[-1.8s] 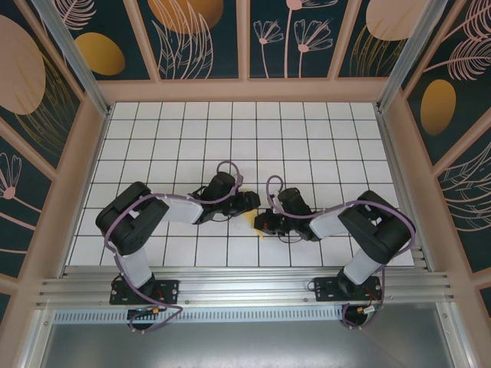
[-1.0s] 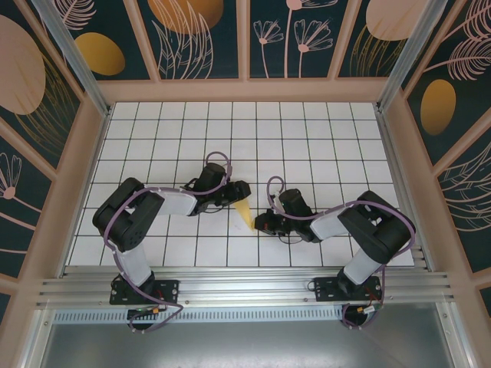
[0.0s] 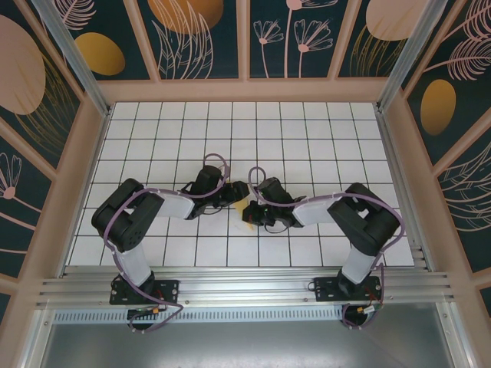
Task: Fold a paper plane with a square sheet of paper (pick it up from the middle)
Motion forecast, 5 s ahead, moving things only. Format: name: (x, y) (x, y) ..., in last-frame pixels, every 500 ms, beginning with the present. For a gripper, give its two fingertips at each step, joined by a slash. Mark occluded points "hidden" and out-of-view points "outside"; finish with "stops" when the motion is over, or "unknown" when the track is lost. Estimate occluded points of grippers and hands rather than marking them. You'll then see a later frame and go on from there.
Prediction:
yellow paper plane: (241, 205) (241, 205) (241, 204) (240, 204) (240, 205) (240, 210) (241, 215) stops
robot's left gripper: (239, 196)/(248, 191) (236, 195)/(247, 190) (233, 193)/(245, 189) (224, 187)/(237, 182) (224, 185)/(236, 180) (212, 169)/(224, 163) (237, 195)/(247, 190) (238, 200)/(249, 195) (237, 203)/(248, 197) (237, 199)/(248, 193) (236, 205)/(247, 199)
robot's right gripper: (243, 218)/(243, 218) (243, 218)/(243, 218) (244, 219)/(244, 219) (244, 219)/(245, 219) (244, 220)/(245, 220) (244, 220)/(244, 220) (247, 233)/(248, 233) (243, 227)/(244, 227) (246, 230)/(247, 230) stops

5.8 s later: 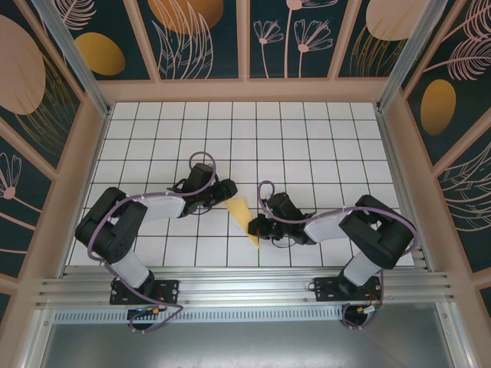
yellow paper plane: (242, 219) (242, 220) (242, 221) (242, 221) (239, 225) (237, 227) (237, 227) (236, 228) (236, 229) (245, 218) (254, 207)
robot's left gripper: (222, 196)/(234, 189) (224, 201)/(238, 194) (231, 207)/(249, 199) (228, 213)/(240, 208) (224, 214)/(226, 213) (221, 219)/(221, 218) (219, 220)/(220, 220) (218, 222)/(218, 221) (218, 221)/(219, 221) (217, 222)/(219, 222) (210, 216)/(222, 209)
robot's right gripper: (248, 230)/(248, 230) (242, 220)/(244, 221) (270, 215)/(277, 218) (269, 217)/(276, 220) (261, 219)/(269, 222) (242, 220)/(251, 220) (233, 223)/(243, 222) (230, 228)/(241, 226) (232, 233)/(242, 231) (235, 232)/(239, 231) (249, 217)/(249, 217)

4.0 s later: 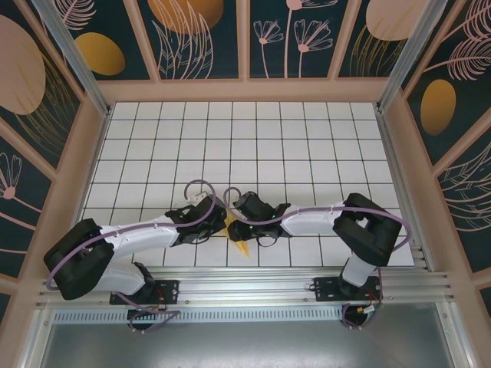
yellow paper plane: (236, 229) (245, 218) (254, 207) (260, 198) (258, 197) (256, 196) stops
robot's left gripper: (218, 221)/(219, 221) (217, 222)/(219, 222) (210, 216)/(222, 209) (202, 219)/(215, 211) (202, 223)/(216, 215) (206, 222)/(221, 215) (206, 222)/(221, 214) (208, 220)/(224, 212) (194, 211)/(218, 202) (165, 200)/(190, 188) (137, 191)/(164, 178)
robot's right gripper: (232, 233)/(242, 231) (235, 232)/(239, 231) (250, 217)/(250, 217) (264, 199)/(266, 199) (260, 198)/(265, 198) (258, 197)/(264, 197) (255, 193)/(266, 194) (255, 180)/(267, 181) (301, 168)/(321, 173) (345, 183)/(370, 194) (332, 168)/(355, 173)

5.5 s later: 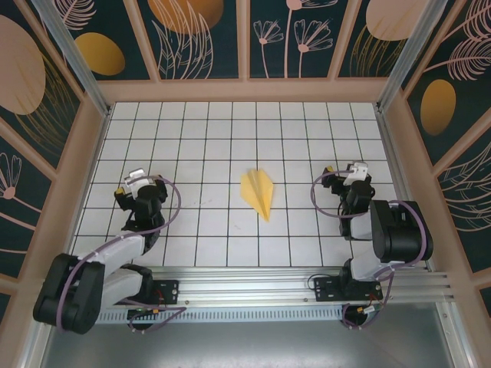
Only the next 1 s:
robot's left gripper: (124, 188)/(151, 178) (135, 171)/(164, 168) (130, 170)/(157, 166)

